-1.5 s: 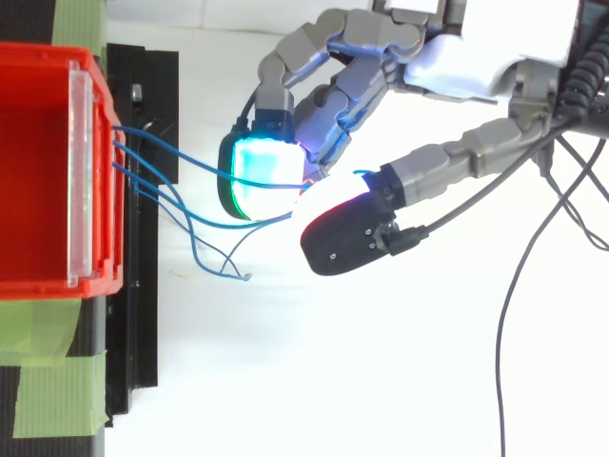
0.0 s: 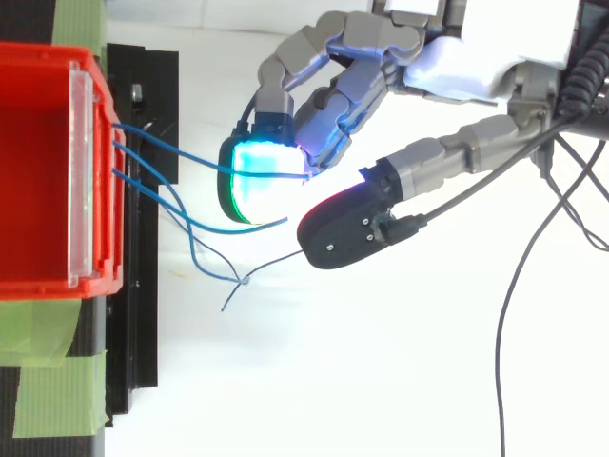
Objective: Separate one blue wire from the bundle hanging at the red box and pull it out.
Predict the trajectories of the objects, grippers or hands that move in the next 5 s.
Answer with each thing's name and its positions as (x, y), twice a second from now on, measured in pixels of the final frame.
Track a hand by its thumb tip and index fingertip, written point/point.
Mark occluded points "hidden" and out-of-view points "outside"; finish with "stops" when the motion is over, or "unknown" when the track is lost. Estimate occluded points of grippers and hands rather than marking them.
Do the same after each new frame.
blue wire: (259, 181) (257, 178) (268, 177) (263, 181) (274, 185) (273, 182) (263, 180) (259, 182) (255, 183) (251, 176) (249, 180)
blue wire: (211, 221) (211, 221) (213, 222) (215, 219) (220, 213) (219, 214) (214, 218) (208, 220) (202, 223) (190, 211) (190, 216)
robot hand: (300, 233)/(260, 220) (299, 234)/(261, 219) (303, 242)/(259, 219) (308, 239)/(262, 220) (304, 216)/(266, 220) (297, 209)/(267, 221) (297, 214)/(265, 224) (297, 217)/(265, 225) stops

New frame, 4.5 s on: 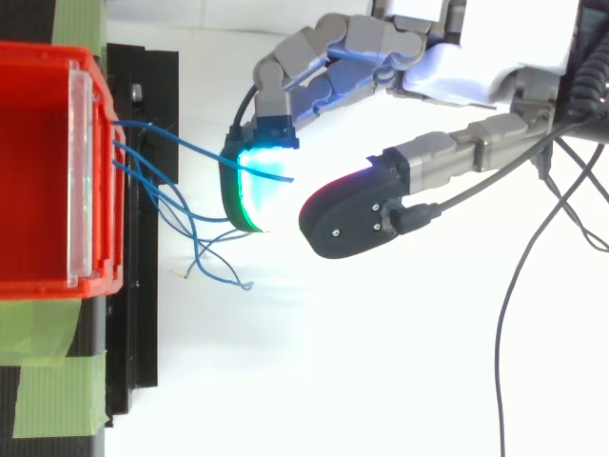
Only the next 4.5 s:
blue wire: (251, 176) (249, 180) (263, 181) (267, 183) (268, 200) (269, 214) (281, 185) (283, 188) (279, 183) (278, 181)
blue wire: (190, 211) (190, 216) (194, 217) (194, 217) (195, 219) (199, 218) (205, 221) stops
blue wire: (187, 224) (187, 224) (187, 224) (187, 224) (186, 229) (182, 246) (181, 250) stops
robot hand: (299, 223)/(265, 228) (298, 220)/(265, 226) (298, 221)/(265, 227) (299, 225)/(271, 230) (307, 247)/(290, 246) (335, 277)/(322, 272) (383, 267)/(367, 266) (386, 271)/(367, 271) (386, 270)/(360, 267) (385, 269)/(358, 266)

